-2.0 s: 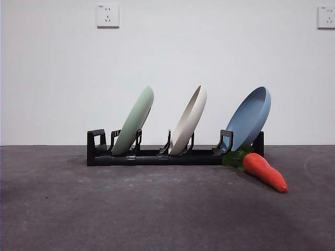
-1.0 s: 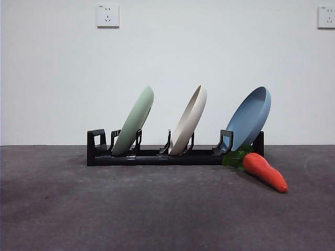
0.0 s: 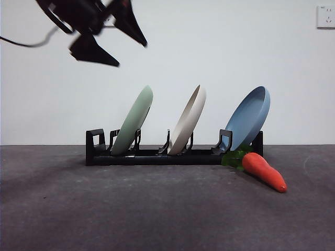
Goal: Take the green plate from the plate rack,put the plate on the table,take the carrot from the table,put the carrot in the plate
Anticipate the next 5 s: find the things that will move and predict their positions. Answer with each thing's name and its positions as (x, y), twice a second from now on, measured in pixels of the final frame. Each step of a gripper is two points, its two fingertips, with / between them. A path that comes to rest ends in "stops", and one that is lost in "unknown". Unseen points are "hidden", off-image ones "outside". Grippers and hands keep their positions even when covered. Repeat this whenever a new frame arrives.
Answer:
green plate: (133, 121) (133, 121) (133, 121) (131, 99) (133, 55) (143, 86) (152, 168) (161, 185) stops
orange carrot with green leaves: (258, 169) (258, 169) (258, 169) (258, 169) (258, 169) (258, 169) (258, 169) (258, 169) (258, 169) (258, 169) (252, 157)
left gripper: (119, 65)/(146, 46) (135, 92)/(157, 82) (143, 104)/(155, 101) (143, 79)/(145, 79) (145, 27)/(148, 28) (157, 69)/(159, 73) (160, 175)/(163, 184) (177, 161)/(183, 172) (195, 105)/(203, 110) outside outside
right gripper: outside outside outside outside outside outside outside outside (276, 74)/(317, 77) (241, 155)/(280, 157) (243, 163)/(265, 159)

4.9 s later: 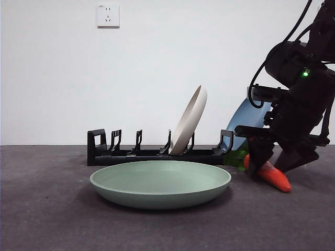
orange carrot with green leaves: (260, 169) (220, 110) (159, 169) (154, 174) stops
right gripper: (251, 175)/(274, 172) (209, 117)/(231, 113) (152, 180)/(176, 174) (155, 169)/(192, 168) (237, 65)/(282, 99) (296, 13)/(327, 49) (316, 18)/(328, 31) (319, 22)/(327, 27) stops

